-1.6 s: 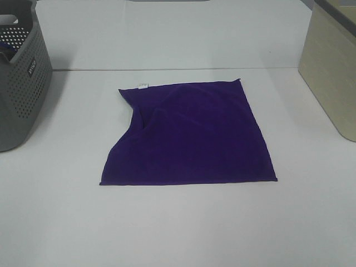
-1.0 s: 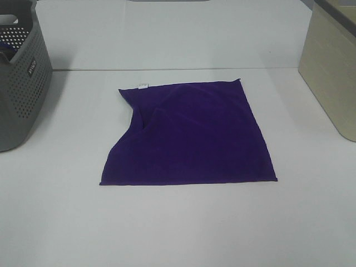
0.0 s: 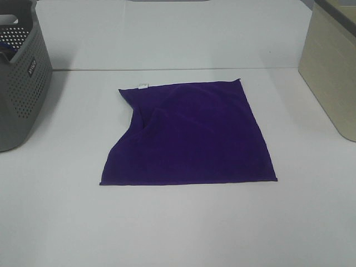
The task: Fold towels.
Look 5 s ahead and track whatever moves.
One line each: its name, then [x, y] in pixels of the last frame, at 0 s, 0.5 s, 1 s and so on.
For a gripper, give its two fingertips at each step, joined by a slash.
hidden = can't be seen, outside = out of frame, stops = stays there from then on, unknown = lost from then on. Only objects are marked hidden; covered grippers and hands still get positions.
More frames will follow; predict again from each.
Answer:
left gripper: outside outside outside outside outside outside [50, 145]/[95, 135] [65, 153]/[107, 144] [70, 157]/[112, 146] [86, 161]/[120, 150] [108, 167]/[129, 161]
right gripper: outside outside outside outside outside outside [288, 115]/[327, 133] [276, 139]/[314, 156] [272, 145]/[309, 163] [266, 154]/[297, 169] [258, 165]/[277, 174]

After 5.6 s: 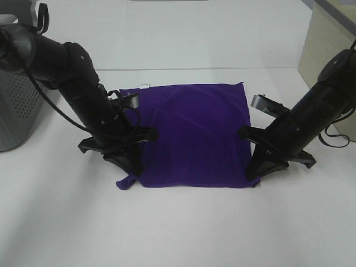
purple towel: [190, 137] [187, 128] [186, 114] [187, 103] [187, 98] [186, 103] [185, 106] [185, 106] [185, 106] [177, 105] [170, 105]
left gripper: [135, 175]/[140, 174] [120, 159]/[126, 158] [120, 124]/[126, 122] [126, 94]/[131, 92] [130, 84]/[135, 83] [123, 92]/[138, 91] [102, 97]/[130, 93] [91, 108]/[122, 100] [114, 110]/[144, 102] [117, 101]/[135, 96] [122, 92]/[128, 89]
right gripper: [248, 177]/[252, 179] [251, 155]/[256, 156] [253, 116]/[257, 118] [247, 86]/[252, 88] [236, 73]/[241, 75] [231, 81]/[246, 83] [233, 82]/[262, 86] [236, 77]/[272, 83] [236, 77]/[273, 84] [241, 51]/[280, 61] [252, 30]/[295, 42]

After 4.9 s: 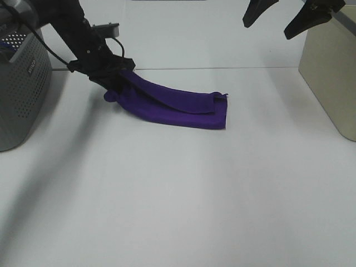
purple towel: [168, 105] [183, 107] [192, 107] [194, 106] stops
left gripper: [117, 92]/[123, 89] [158, 95]/[163, 92] [188, 94]/[192, 91] [197, 81]/[218, 77] [203, 77]/[236, 73] [206, 96]/[237, 93] [218, 104]/[248, 101] [209, 90]/[240, 89] [139, 41]/[175, 47] outside outside
right gripper: [246, 26]/[288, 38] [291, 59]/[341, 69] [332, 101]/[355, 111] [345, 95]/[355, 106] [354, 91]/[355, 103] [354, 91]/[355, 103] [354, 91]/[355, 103] [354, 91]/[355, 103] [354, 92]/[355, 103] outside outside

